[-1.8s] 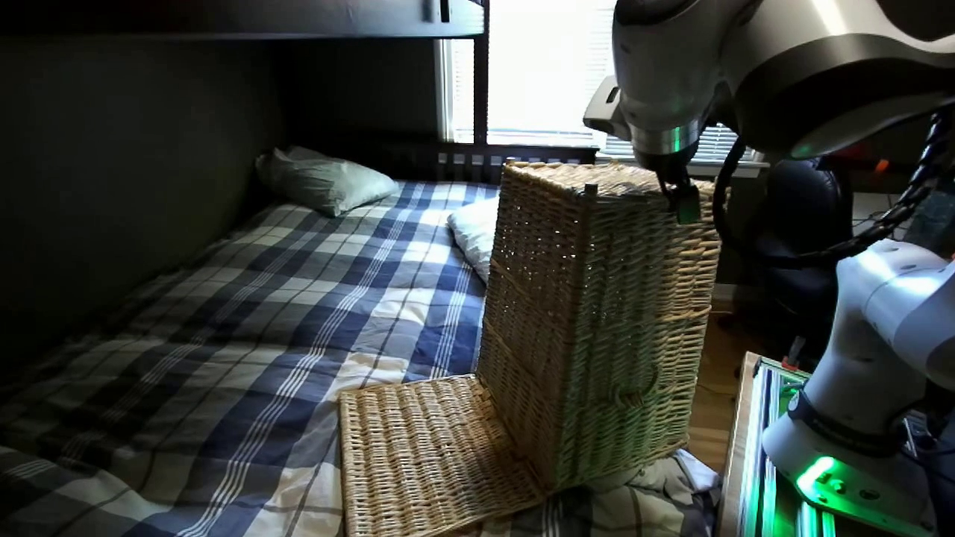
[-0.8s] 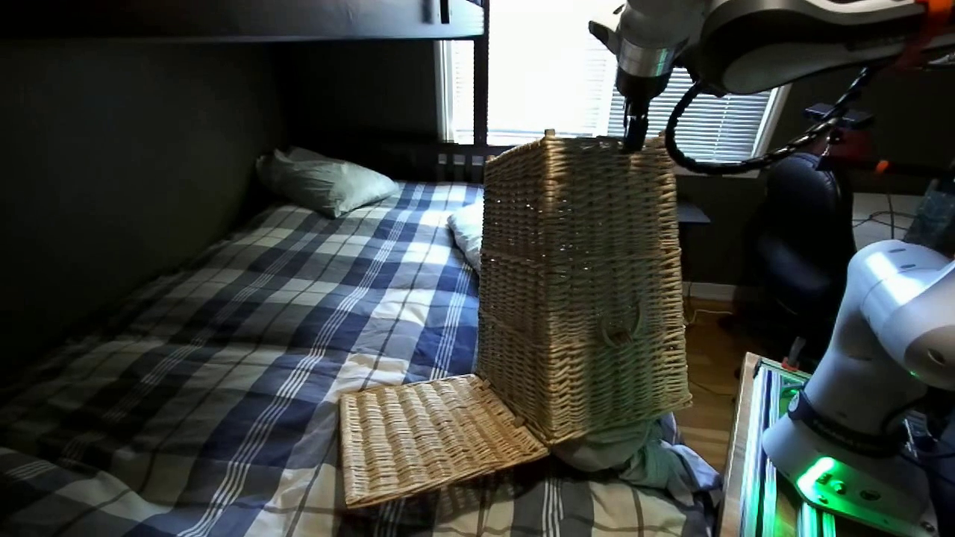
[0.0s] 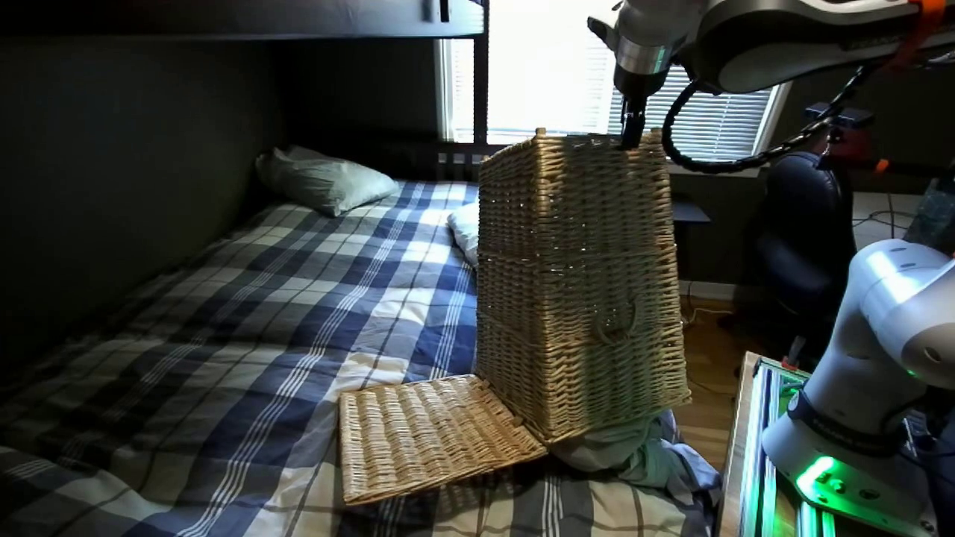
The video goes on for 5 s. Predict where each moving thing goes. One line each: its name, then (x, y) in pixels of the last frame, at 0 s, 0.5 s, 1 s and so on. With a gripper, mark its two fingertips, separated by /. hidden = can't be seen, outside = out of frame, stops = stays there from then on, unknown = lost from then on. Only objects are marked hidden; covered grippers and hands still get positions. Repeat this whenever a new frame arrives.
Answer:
wicker laundry hamper: (563, 304) (556, 276) (530, 278) (502, 282) (490, 284) stops
pile of white and grey laundry: (624, 445) (613, 428) stops
gripper: (625, 103)/(624, 145) (595, 81)/(587, 121) (569, 85)/(556, 119) (557, 91)/(541, 120) (570, 119)/(565, 150) (598, 177)/(593, 208) (601, 211)/(586, 239) (606, 246)/(592, 274) (640, 315)/(623, 341) (627, 325)/(601, 347) (595, 294)/(564, 310)

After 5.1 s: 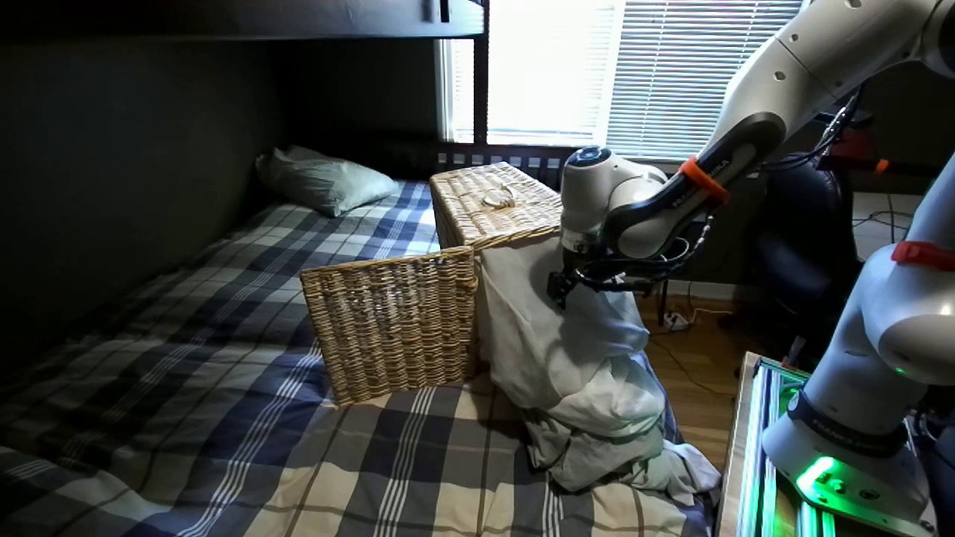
gripper: (592, 289)/(561, 304) (576, 265)/(546, 282) (552, 261)/(525, 279) (539, 248)/(511, 265) (543, 257)/(519, 281) (575, 281)/(558, 314) (613, 216)/(598, 259) (604, 176)/(598, 221) (597, 174)/(592, 219) (556, 191)/(557, 233) (538, 195)/(541, 229)

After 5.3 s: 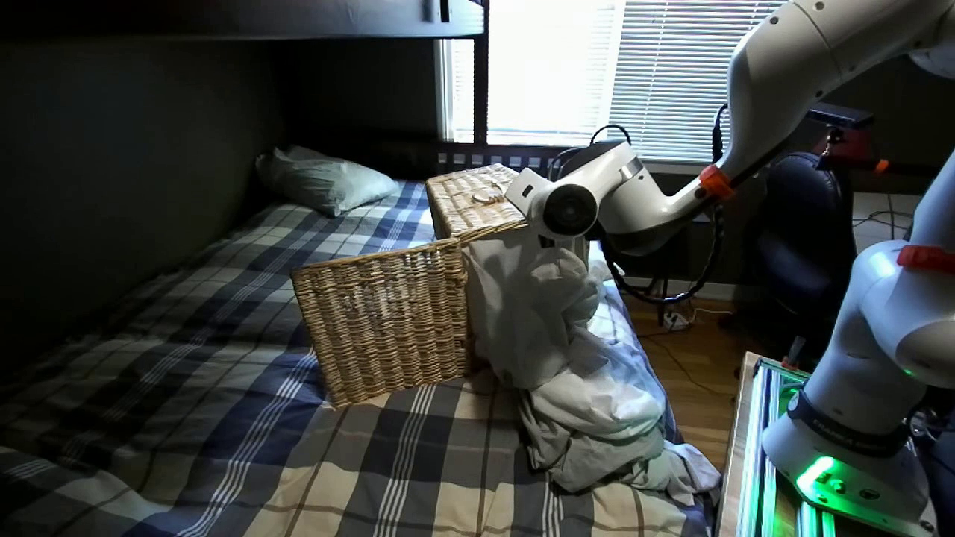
wicker laundry hamper: (479, 280) (479, 278) (489, 267) (505, 249) (505, 238) (494, 231) (477, 231) stops
pile of white and grey laundry: (604, 418) (604, 419) (606, 423) (598, 430) (591, 433) stops
gripper: (536, 204)/(538, 222) (533, 202)/(534, 209) (545, 170)/(545, 178) (562, 134)/(560, 141) (577, 118)/(573, 123) (549, 108)/(544, 113) (522, 127)/(518, 131) (525, 129)/(521, 132) (525, 128)/(522, 131) (524, 136)/(520, 139) (526, 129)/(523, 131)

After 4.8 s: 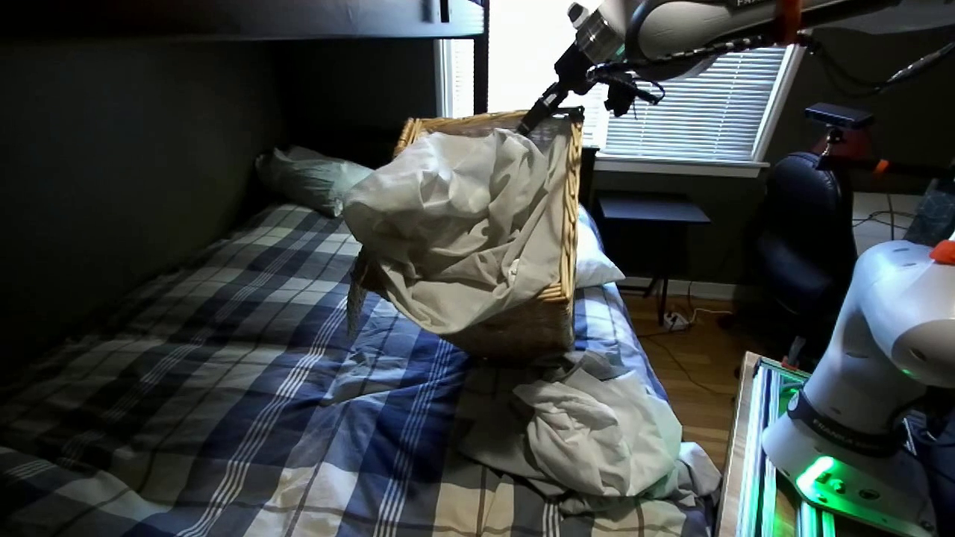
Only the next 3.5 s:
wicker laundry hamper: (472, 236) (476, 240) (481, 244) (474, 254) (465, 260) stops
gripper: (522, 132)/(519, 135) (530, 129)/(529, 130) (524, 131)/(523, 132) (517, 147)/(515, 147) (508, 136)/(503, 133) (537, 94)/(519, 91) (577, 113)/(563, 125) (663, 152)/(656, 168)

